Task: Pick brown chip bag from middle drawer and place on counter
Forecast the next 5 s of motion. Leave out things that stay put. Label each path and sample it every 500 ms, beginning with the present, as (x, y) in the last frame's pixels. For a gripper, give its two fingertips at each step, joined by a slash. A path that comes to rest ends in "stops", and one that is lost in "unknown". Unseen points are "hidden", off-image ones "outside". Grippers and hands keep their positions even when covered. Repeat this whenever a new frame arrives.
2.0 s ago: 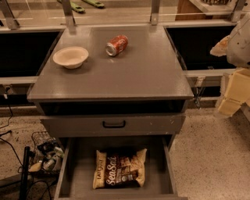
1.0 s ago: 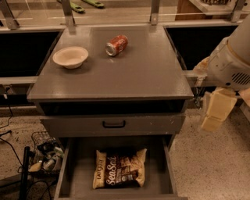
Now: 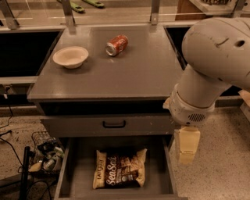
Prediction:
robot gripper with yellow fingers: (185, 163)/(164, 106) (184, 164)/(166, 108) (173, 165)/(168, 111) (164, 165)/(167, 117) (162, 166)/(166, 119) (156, 175)/(160, 129) (149, 186)/(153, 141) (148, 187)/(152, 141) (146, 187)/(150, 143) (143, 187)/(148, 144) (140, 185)/(146, 143)

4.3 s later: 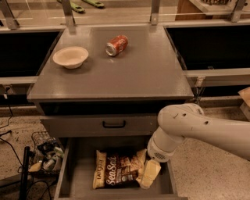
robot gripper with yellow fingers: (144, 187)/(149, 144) (141, 186)/(147, 143) (138, 184)/(145, 143) (135, 183)/(143, 143) (133, 183)/(142, 144) (129, 183)/(139, 145) (128, 184)/(138, 146) (127, 184)/(138, 147) (125, 184)/(136, 148) (122, 182)/(132, 147) (116, 178)/(127, 145)

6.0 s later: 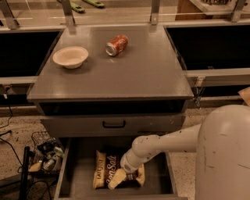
brown chip bag: (120, 169) (120, 169) (119, 169) (118, 171) (116, 175) (116, 176) (116, 176) (118, 173) (123, 164) (131, 153) (141, 143)
robot gripper with yellow fingers: (111, 188)/(121, 152) (110, 190)/(120, 153) (109, 191)/(119, 154) (110, 190)/(119, 157) (112, 185)/(117, 166) (112, 184)/(116, 169) (112, 183)/(116, 171) (115, 177)/(118, 167) (121, 166)/(125, 157) (129, 155)/(133, 146) (139, 145)/(144, 136)

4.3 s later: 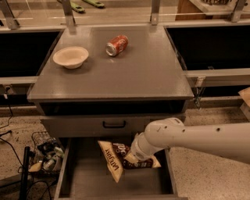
brown chip bag: (128, 157) (138, 147) (152, 147) (162, 150) (160, 141) (158, 132) (167, 128) (176, 124) (174, 118) (174, 111) (175, 104)
robot gripper with yellow fingers: (125, 158)/(130, 150) (136, 148)/(140, 139) (150, 149)/(155, 139) (161, 152)/(167, 141) (158, 143)/(163, 133) (155, 134)/(161, 124) (165, 131)/(170, 121) (174, 127)/(179, 117) (172, 122)/(177, 112) (170, 113)/(175, 105) (171, 102)/(176, 95)

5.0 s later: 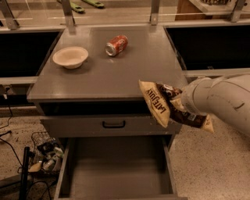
brown chip bag: (175, 104) (185, 101) (195, 99) (201, 96) (195, 91) (174, 75) (162, 67) (155, 65) (150, 67) stops
robot gripper with yellow fingers: (171, 102)/(176, 95) (181, 100)/(186, 93) (191, 98)/(196, 91) (197, 96)/(202, 89) (192, 91)/(197, 84) (171, 74)/(176, 68) (159, 65)/(164, 59) (151, 63)/(157, 57) (144, 65)/(150, 59) stops

